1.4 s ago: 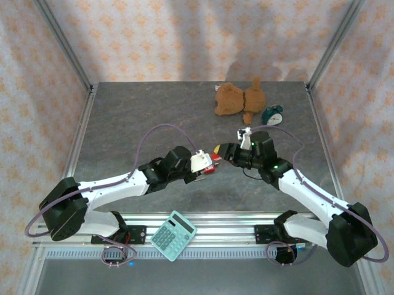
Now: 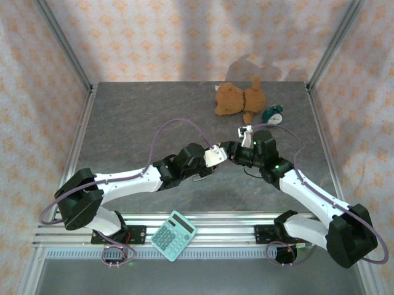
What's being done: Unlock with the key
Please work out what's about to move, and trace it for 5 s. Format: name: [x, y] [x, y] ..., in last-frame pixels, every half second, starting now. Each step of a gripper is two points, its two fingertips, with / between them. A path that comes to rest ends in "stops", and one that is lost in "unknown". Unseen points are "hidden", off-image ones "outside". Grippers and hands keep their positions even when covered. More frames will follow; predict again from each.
red padlock with key: hidden [215, 154] [216, 153] [218, 152] [220, 146] [215, 147] [201, 153] [197, 154] [197, 153] stops
robot's left gripper: [216, 152]/[218, 156] [215, 148]/[216, 152] [217, 146]/[218, 148] [218, 143]/[220, 148] [185, 142]/[200, 153] [176, 141]/[189, 151] [155, 147]/[170, 150] [151, 151]/[166, 153] stops
robot's right gripper: [216, 148]/[221, 150] [222, 143]/[229, 149] [222, 144]/[229, 151] [223, 145]/[225, 147] [231, 136]/[233, 137] [228, 135]/[229, 137] [207, 147]/[209, 149] [203, 148]/[205, 150] [201, 145]/[203, 147] [205, 143]/[207, 145] [205, 143]/[208, 146]

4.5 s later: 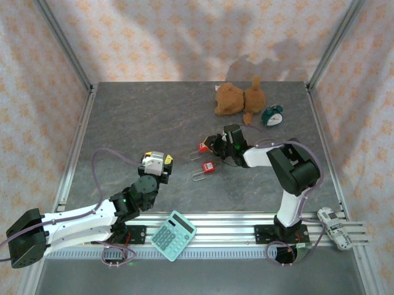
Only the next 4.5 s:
robot's left gripper: [153, 153]/[167, 155] [153, 152]/[168, 155] [149, 152]/[171, 156] [144, 144]/[170, 147] [121, 137]/[145, 136] [111, 141]/[133, 138] [113, 136]/[134, 132] stops
robot's right gripper: [205, 143]/[207, 145] [205, 143]/[208, 147] [214, 142]/[222, 149] [230, 124]/[248, 133] [253, 123]/[276, 130] [250, 134]/[273, 133] [267, 143]/[289, 147] [270, 132]/[291, 138] stops

